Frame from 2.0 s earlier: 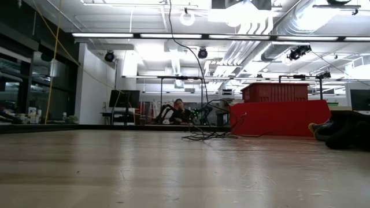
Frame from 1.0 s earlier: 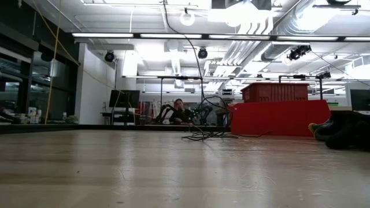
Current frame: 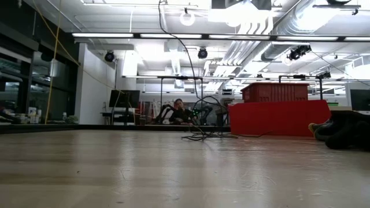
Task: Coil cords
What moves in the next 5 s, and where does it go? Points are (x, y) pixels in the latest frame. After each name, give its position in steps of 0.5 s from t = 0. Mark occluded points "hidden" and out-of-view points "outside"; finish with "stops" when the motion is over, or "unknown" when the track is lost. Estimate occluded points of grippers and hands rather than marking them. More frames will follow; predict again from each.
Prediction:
black cord: (200, 99) (200, 99) (200, 99) (200, 99) (199, 99) (199, 100) (202, 101) (205, 101) (209, 101) stops

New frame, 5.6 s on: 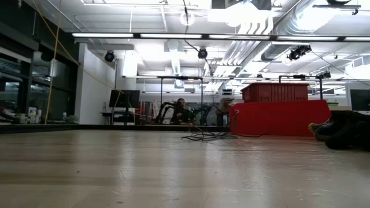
black cord: (211, 102) (205, 101) (199, 99) (193, 99) (189, 100) (189, 100) (194, 101) (193, 101) (191, 102) stops

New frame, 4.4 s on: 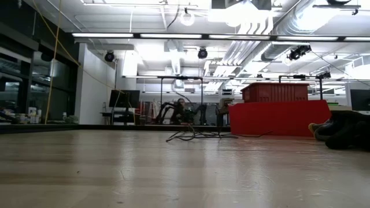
black cord: (188, 101) (188, 101) (190, 101) (190, 101) (186, 100) (181, 100) (175, 100) (164, 101) (163, 104) (172, 101) (176, 101)

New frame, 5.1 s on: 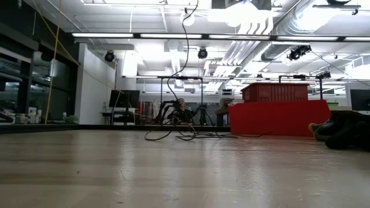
black cord: (176, 101) (173, 101) (166, 103) (160, 104) (162, 104) stops

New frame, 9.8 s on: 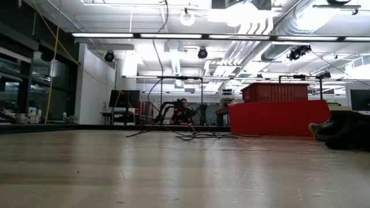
black cord: (161, 103) (162, 103) (161, 103) (160, 102) (160, 103) (159, 103) (158, 103) (162, 102) (165, 101) (175, 99) (177, 99)

